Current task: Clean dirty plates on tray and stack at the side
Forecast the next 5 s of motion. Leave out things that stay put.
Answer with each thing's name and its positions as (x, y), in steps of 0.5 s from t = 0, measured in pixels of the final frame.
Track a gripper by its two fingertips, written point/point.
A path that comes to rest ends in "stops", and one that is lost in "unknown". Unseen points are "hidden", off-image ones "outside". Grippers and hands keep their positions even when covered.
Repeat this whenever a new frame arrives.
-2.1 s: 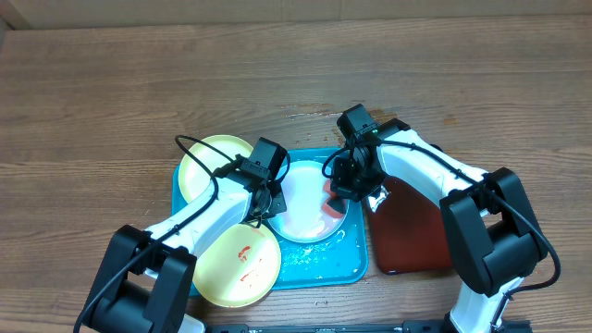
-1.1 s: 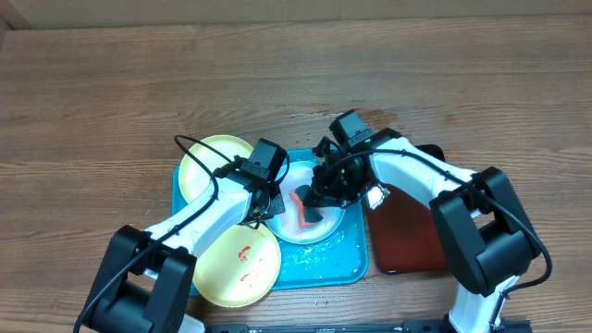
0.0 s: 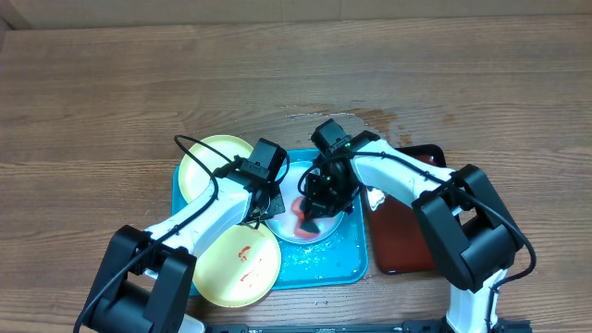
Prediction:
light blue plate: (304, 203) (304, 202) (305, 194) (305, 195) (304, 197) (303, 198) (303, 198) (307, 195) (325, 179) (336, 166) (357, 161)
red and dark green sponge: (306, 218) (331, 205) (333, 182) (354, 179) (387, 187) (403, 197) (405, 198) (406, 195) (408, 195) (415, 194) (415, 194)
robot's left gripper: (261, 212)/(262, 211) (262, 212)/(262, 212) (264, 210)/(265, 210) (261, 211)/(261, 211) (261, 211)/(261, 211) (261, 211)/(261, 211) (261, 211)/(261, 211) (263, 208)/(263, 208) (287, 185)/(287, 185) (296, 168)/(296, 168) (305, 165)/(305, 165)
robot's right gripper: (312, 219)/(312, 219) (340, 201)/(340, 201) (338, 178)/(338, 178) (354, 161)/(354, 161) (397, 174)/(397, 174) (413, 197)/(414, 197) (398, 186)/(434, 196) (426, 102)/(467, 115) (427, 102)/(470, 116) (456, 97)/(501, 116) (461, 94)/(509, 115)

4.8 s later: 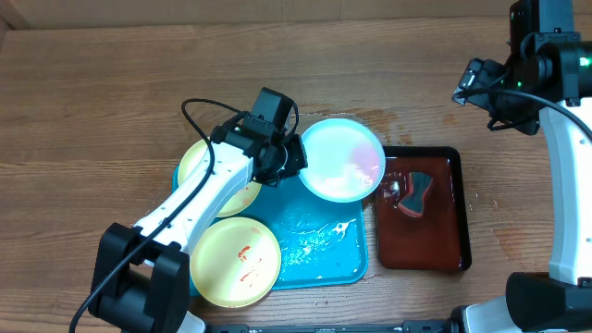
light blue plate: (341, 160) (381, 163) (399, 157) (427, 145) (431, 139) (430, 148) (421, 153) (418, 152) (415, 150) (412, 150) (409, 151)
robot's left gripper: (299, 166)/(299, 166) (336, 158)/(336, 158) (355, 145)/(355, 145) (392, 142)/(392, 142) (387, 126)/(387, 126) (413, 129)/(413, 129) (413, 138)/(413, 138) (412, 137)/(412, 137) (413, 138)/(413, 138) (418, 147)/(418, 147) (379, 133)/(379, 133)
robot's right gripper: (461, 96)/(506, 116) (483, 91)/(528, 116) (509, 85)/(555, 117) (513, 79)/(559, 112) (524, 71)/(569, 107) (535, 72)/(578, 110) (535, 73)/(577, 112) (535, 74)/(576, 113) (533, 75)/(575, 114) stops

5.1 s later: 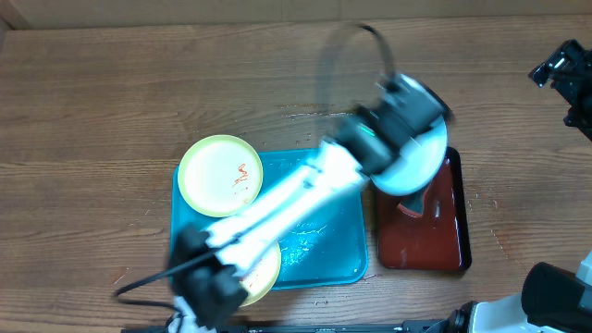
light blue plate: (409, 151) (283, 80) (179, 109) (110, 143) (122, 154) (130, 158) (134, 154) stops
yellow plate: (220, 176) (220, 176) (220, 176) (220, 176) (220, 176) (220, 176) (220, 176) (220, 176) (220, 176) (222, 157) (230, 151)
robot's left gripper: (363, 117)/(363, 117) (232, 87)/(232, 87) (143, 136)/(143, 136) (89, 179)/(89, 179) (105, 191)/(106, 187) (113, 187)/(124, 167) (141, 156)/(165, 138) (177, 206)/(195, 189) (174, 198)/(187, 181) (190, 190)/(198, 182) (203, 179)/(203, 179)
robot's right gripper: (530, 78)/(571, 118) (525, 87)/(567, 127) (509, 92)/(552, 129) (450, 96)/(496, 123) (448, 97)/(495, 123) (448, 97)/(495, 123) (449, 98)/(497, 123) stops

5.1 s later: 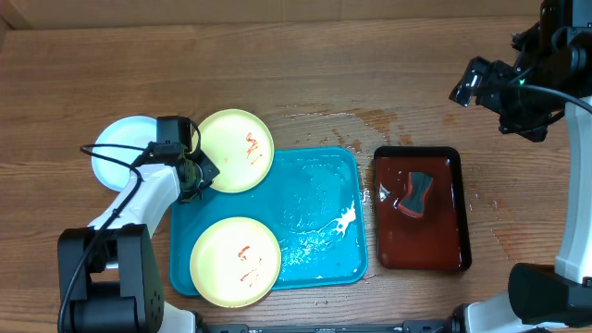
yellow plate: (232, 151) (281, 164) (301, 178) (303, 191) (303, 193) (303, 193) (301, 190) (298, 190) stops
robot's left gripper: (204, 179)/(204, 179) (248, 157)/(248, 157) (264, 166)/(264, 166) (258, 177)/(271, 181) (260, 188)/(271, 191) (266, 187)/(267, 187) (262, 187)/(262, 187) (257, 192)/(257, 192) (253, 192)/(261, 189) (241, 175)/(259, 174) (261, 174)/(261, 174)
robot's right gripper: (451, 99)/(500, 123) (451, 99)/(500, 122) (442, 122)/(489, 144) (437, 134)/(482, 156) (435, 135)/(480, 156) (431, 141)/(462, 153) (429, 184)/(447, 191) (414, 201)/(431, 209) (407, 197)/(425, 207) (407, 199)/(425, 209) (408, 202)/(426, 212)

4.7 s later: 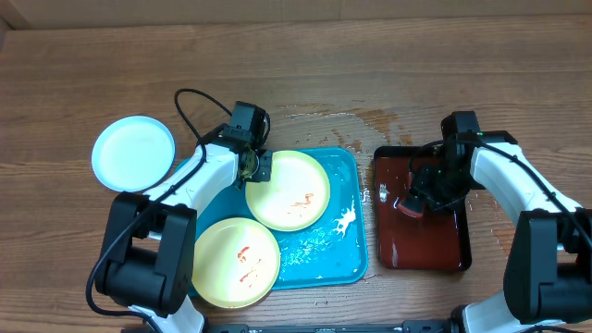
yellow plate: (288, 191) (299, 186) (303, 185) (308, 184) (308, 188) (308, 191) stops
robot's left gripper: (254, 169)/(257, 169) (259, 179)/(260, 179) (263, 186)/(263, 185) (266, 190)/(274, 188) (269, 189)/(269, 189) stops
robot's right gripper: (408, 201)/(425, 211) (408, 202)/(426, 212) (407, 201)/(426, 211) (407, 201)/(426, 211) (409, 203)/(424, 211) (407, 189)/(429, 200) (411, 199)/(422, 204) (418, 206)/(420, 207) (413, 178)/(435, 188) (412, 199)/(430, 208) (412, 192)/(429, 201)

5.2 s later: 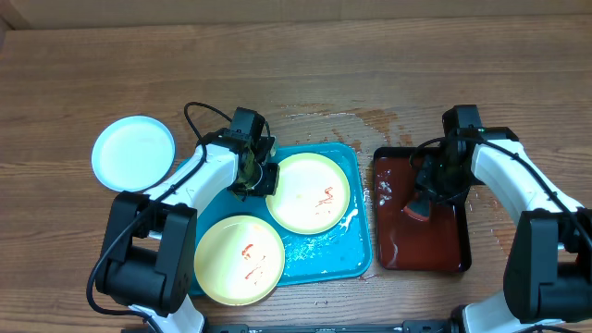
yellow plate: (308, 193) (308, 193) (308, 193) (308, 194) (308, 194) (309, 195) (314, 199) (314, 203) (316, 200) (316, 200) (312, 205)
red and dark green sponge: (421, 203) (420, 203) (425, 189) (392, 184) (358, 179) (327, 179) (311, 194) (334, 217) (344, 198) (317, 191) (307, 209)
robot's right gripper: (415, 194)/(429, 201) (422, 203)/(423, 203) (427, 189)/(427, 189) (421, 210)/(421, 210) (403, 166)/(403, 166) (322, 181)/(323, 181) (310, 191)/(310, 191) (344, 222)/(344, 222) (349, 195)/(349, 195) (317, 193)/(317, 193) (310, 214)/(310, 214)

